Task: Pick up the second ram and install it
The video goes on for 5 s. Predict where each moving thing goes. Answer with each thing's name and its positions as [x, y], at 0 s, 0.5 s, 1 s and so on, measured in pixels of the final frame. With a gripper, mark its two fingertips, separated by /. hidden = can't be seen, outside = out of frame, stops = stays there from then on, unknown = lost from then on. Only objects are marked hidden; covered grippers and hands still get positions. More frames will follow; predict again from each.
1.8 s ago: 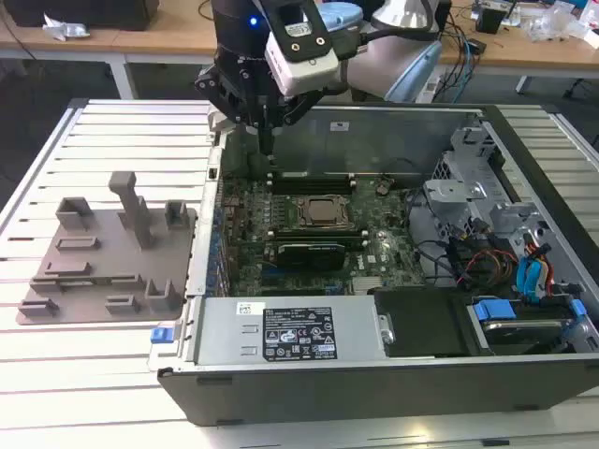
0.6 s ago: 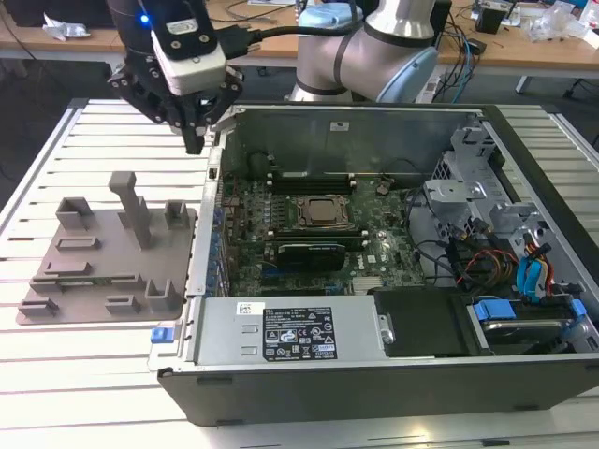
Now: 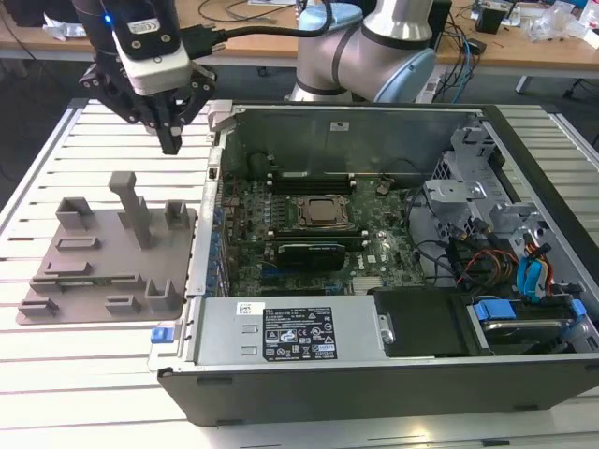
gripper: [174, 150]/[174, 150] [162, 150]/[162, 150] [147, 150]/[147, 150] [124, 151]/[124, 151] [109, 157]/[108, 157] [90, 169]/[90, 169] [69, 179]/[68, 179] [62, 182]/[62, 182] stops

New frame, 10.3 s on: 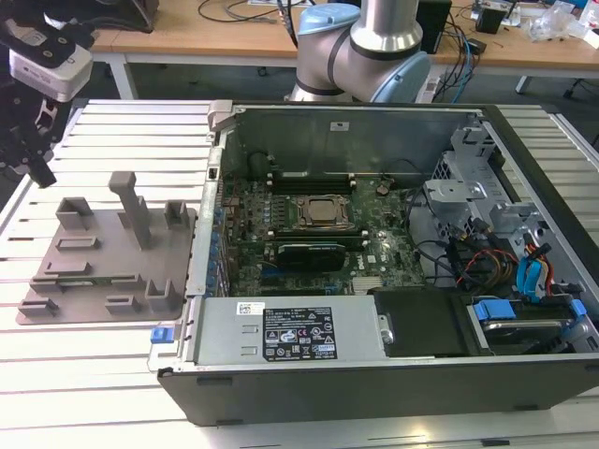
gripper: [53, 181]/[52, 182] [52, 182]/[51, 182] [51, 182]/[51, 182] [51, 182]/[50, 182] [50, 182]/[50, 182] [50, 182]/[49, 183] [49, 183]/[49, 183] [48, 183]/[48, 183] [47, 184]/[47, 184] [47, 184]/[47, 184] [53, 175]/[41, 193]

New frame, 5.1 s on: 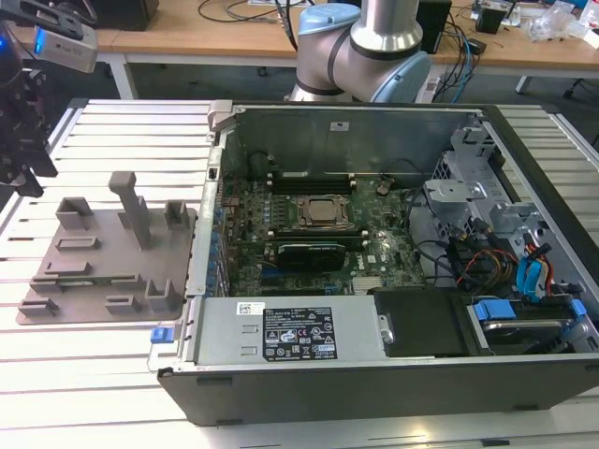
gripper: [53, 176]/[41, 193] [58, 184]/[46, 201] [62, 192]/[51, 209] [65, 196]/[54, 213] [67, 200]/[57, 217] [69, 204]/[59, 221] [71, 207]/[61, 224] [74, 212]/[64, 229] [75, 214]/[66, 231] [78, 218]/[68, 235] [81, 223]/[72, 240]

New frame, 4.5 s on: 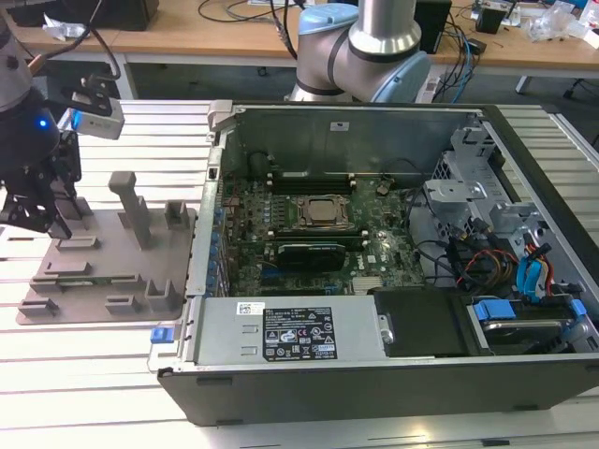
gripper: [78, 218]/[68, 235] [81, 223]/[72, 240] [83, 227]/[74, 243] [85, 230]/[76, 247] [87, 233]/[78, 250] [88, 238]/[80, 255] [90, 243]/[83, 260] [92, 252]/[85, 269] [96, 254]/[90, 271] [99, 255]/[93, 271] [95, 261]/[90, 277]

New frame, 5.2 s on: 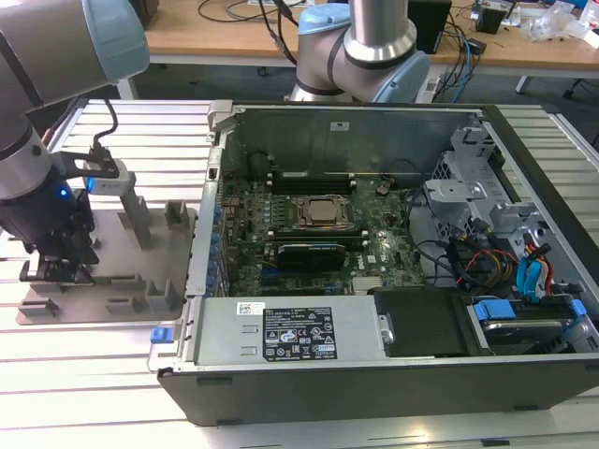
green RAM stick: [85, 282] [85, 282] [85, 282] [85, 281] [85, 281] [85, 281] [82, 276] [76, 269] [72, 263] [68, 257] [64, 251]
gripper: [94, 264]/[88, 280] [94, 271]/[89, 287] [95, 273]/[90, 289] [93, 280]/[92, 282] [93, 280]/[92, 282] [93, 280]/[92, 282] [91, 277]/[90, 279] [85, 268]/[84, 270] [81, 262]/[80, 264] [77, 256]/[76, 258] [74, 251]/[73, 254]

